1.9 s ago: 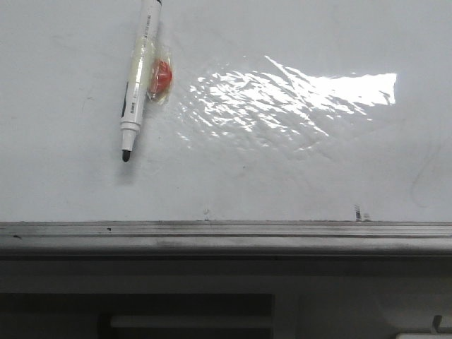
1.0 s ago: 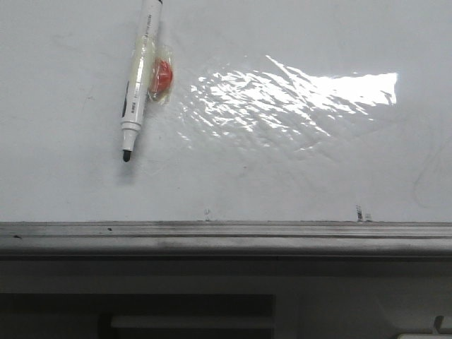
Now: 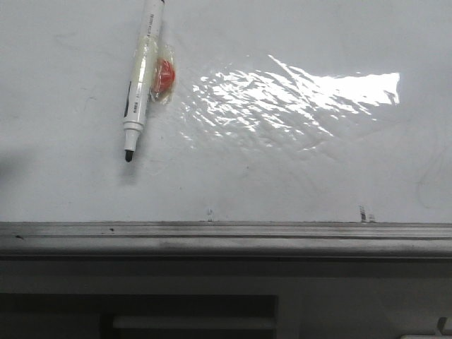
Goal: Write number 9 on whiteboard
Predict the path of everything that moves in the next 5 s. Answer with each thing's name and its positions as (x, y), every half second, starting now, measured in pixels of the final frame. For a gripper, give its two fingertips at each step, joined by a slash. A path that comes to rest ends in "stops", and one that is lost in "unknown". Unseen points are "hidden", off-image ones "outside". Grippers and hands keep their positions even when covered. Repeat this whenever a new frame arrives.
white marker with red magnet: (145, 73) (145, 73) (131, 74) (118, 58) (107, 51) (101, 67) (284, 80) (320, 34) (295, 1) (314, 1) (334, 4)
left gripper: outside (157, 94)/(93, 115) (141, 122)/(117, 124) (108, 144)/(103, 131) (83, 166)/(93, 141) (74, 182)/(88, 153) outside outside outside outside outside
right gripper: outside outside outside outside (109, 0)/(145, 0) (25, 46)/(60, 39) (221, 85)/(239, 74) outside outside outside outside

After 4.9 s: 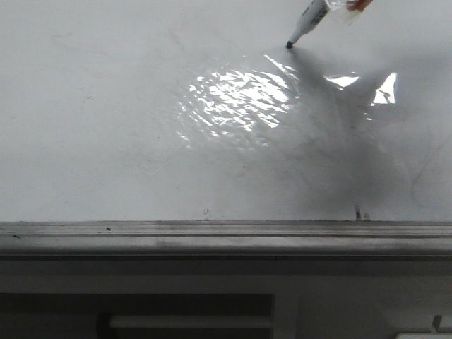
white marker with red magnet: (339, 0) (319, 17) (332, 8) (340, 61) (348, 114) (332, 88) (306, 10) (296, 25) (251, 25) (205, 25) (184, 60)
left gripper: outside outside outside outside outside outside outside (109, 150)/(111, 120) (149, 162)/(149, 136) (190, 174)/(187, 152) (184, 215)/(181, 192)
right gripper: outside (290, 7)/(305, 0) (306, 0)/(321, 0) (310, 52)/(325, 49) (313, 105)/(329, 98) (316, 136)/(332, 127) outside (225, 32)/(258, 16) (179, 26)/(213, 12) (133, 21)/(168, 8) (113, 39)/(148, 25)

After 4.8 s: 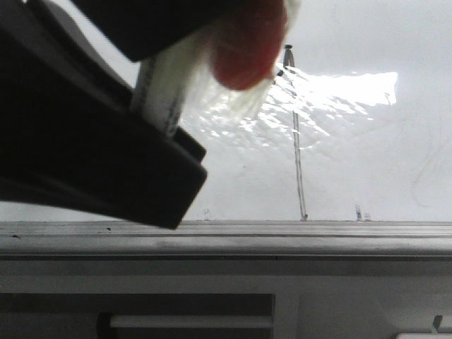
white marker with red magnet: (189, 46) (177, 81) (147, 86) (147, 76) (147, 65) (157, 69) (147, 110) stops
left gripper: (191, 199)/(189, 174) (173, 239)/(167, 219) (155, 189)/(145, 180) (162, 156)/(148, 148) (168, 123)/(152, 117) (169, 117)/(145, 121) (184, 76)/(101, 92) outside outside outside outside

